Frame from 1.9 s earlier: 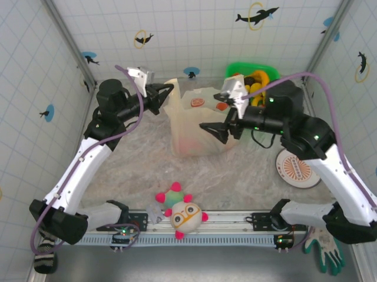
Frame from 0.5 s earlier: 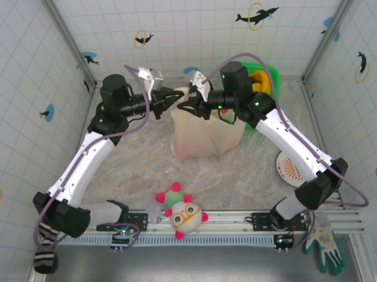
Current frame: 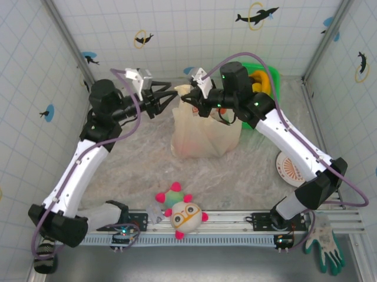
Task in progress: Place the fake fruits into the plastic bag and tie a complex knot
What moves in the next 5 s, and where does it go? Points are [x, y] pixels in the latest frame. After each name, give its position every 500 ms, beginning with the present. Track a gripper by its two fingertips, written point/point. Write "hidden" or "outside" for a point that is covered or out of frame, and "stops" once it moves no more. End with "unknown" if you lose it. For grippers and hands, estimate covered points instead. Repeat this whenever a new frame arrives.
robot's left gripper: [172, 85]/[177, 93] [168, 108]/[177, 117] [188, 103]/[195, 115] [197, 101]/[201, 109] [200, 105]/[200, 105] [200, 106]/[200, 106] [199, 106]/[199, 106] [197, 107]/[198, 107] [197, 107]/[197, 107] [195, 107]/[195, 107] [184, 111]/[184, 111]
robot's right gripper: [183, 98]/[183, 98] [191, 91]/[191, 91] [192, 92]/[192, 92] [191, 93]/[191, 93] [194, 93]/[194, 93] [203, 84]/[210, 81] [238, 59]/[254, 53] [253, 89]/[268, 81] [218, 118]/[225, 110] [211, 98]/[214, 93] [235, 84]/[240, 81]

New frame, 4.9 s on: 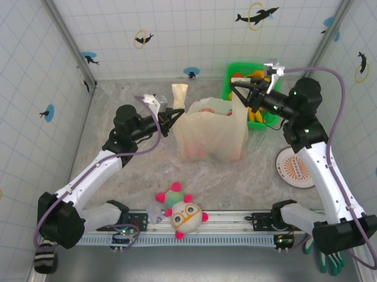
robot's left gripper: [184, 110]/[184, 111] [183, 109]/[183, 110] [178, 105]/[178, 105] [178, 106]/[179, 106] [180, 107]/[180, 107] stops
robot's right gripper: [231, 85]/[236, 81] [241, 89]/[250, 85] [260, 103]/[275, 97] [244, 118]/[259, 102] [238, 113]/[250, 96] [228, 108]/[236, 89] [227, 107]/[233, 92] [235, 109]/[244, 90] [237, 116]/[246, 97] [225, 114]/[231, 95] [229, 106]/[233, 96]

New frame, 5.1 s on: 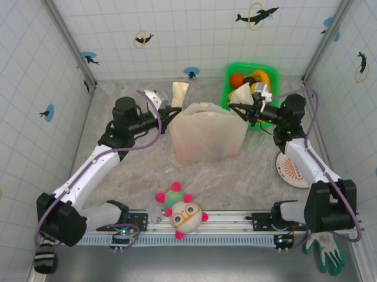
translucent beige plastic bag: [210, 129] [209, 133] [209, 138] [209, 139] [209, 139] [208, 140] [208, 139] [208, 137] stops
robot's left gripper: [181, 109]/[181, 109] [196, 123]/[196, 123] [211, 129]/[211, 129] [211, 130]/[212, 130] [210, 130]/[210, 130] [209, 130]/[209, 130] [205, 131]/[205, 131] [196, 114]/[203, 132] [171, 80]/[186, 92] [190, 89]/[200, 99] [203, 99]/[209, 107]
robot's right gripper: [230, 105]/[232, 98] [226, 110]/[227, 108] [222, 120]/[227, 111] [238, 128]/[250, 107] [238, 128]/[243, 115] [227, 127]/[227, 126] [225, 122]/[225, 122] [231, 115]/[231, 115] stops

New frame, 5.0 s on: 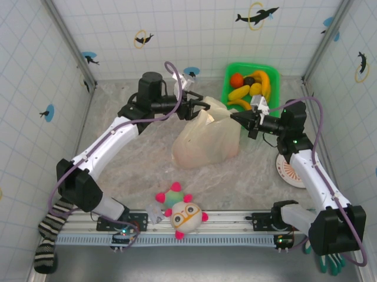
robot's left gripper: [203, 99]/[209, 107] [207, 102]/[207, 102] [204, 107]/[204, 107] [204, 107]/[204, 107] [204, 105]/[204, 105] [202, 97]/[202, 97] [200, 92]/[201, 96] [167, 103]/[174, 124] [191, 117]/[193, 138] [199, 130]/[200, 137] [199, 133]/[199, 133]
robot's right gripper: [231, 115]/[231, 115] [231, 119]/[235, 110] [221, 117]/[227, 93] [207, 116]/[208, 97] [199, 114]/[199, 109] [205, 117]/[205, 115] [208, 121]/[208, 120] [213, 119]/[213, 118] [213, 118]/[213, 118] [213, 117]/[213, 117] [216, 119]/[216, 119]

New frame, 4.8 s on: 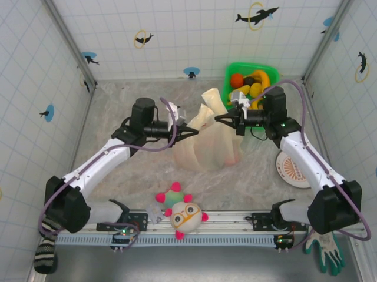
robot's left gripper: [198, 132]/[198, 133] [202, 132]/[202, 132] [206, 130]/[206, 131] [210, 130]/[210, 130] [209, 129]/[209, 130] [207, 127]/[207, 128] [205, 126]/[205, 126] [199, 109]/[204, 124] [205, 107]/[209, 124] [208, 110]/[209, 124] [211, 112]/[211, 120]
robot's right gripper: [215, 118]/[215, 118] [216, 120]/[216, 118] [217, 127]/[219, 117] [219, 131]/[222, 117] [215, 130]/[218, 115] [211, 125]/[214, 112] [212, 119]/[213, 116] stops

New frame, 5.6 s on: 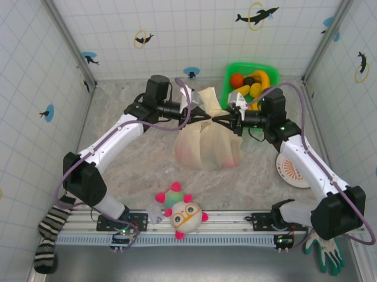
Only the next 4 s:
robot's left gripper: [210, 118]/[210, 118] [209, 116]/[209, 116] [210, 116]/[210, 116] [210, 115]/[210, 116] [210, 115]/[210, 115] [209, 111]/[210, 119] [209, 109]/[209, 122] [211, 111]/[211, 120] [211, 115]/[211, 116]
robot's right gripper: [212, 119]/[213, 116] [217, 117]/[224, 99] [222, 87]/[234, 80] [221, 104]/[231, 88] [212, 118]/[218, 107] [214, 114]/[214, 113] stops

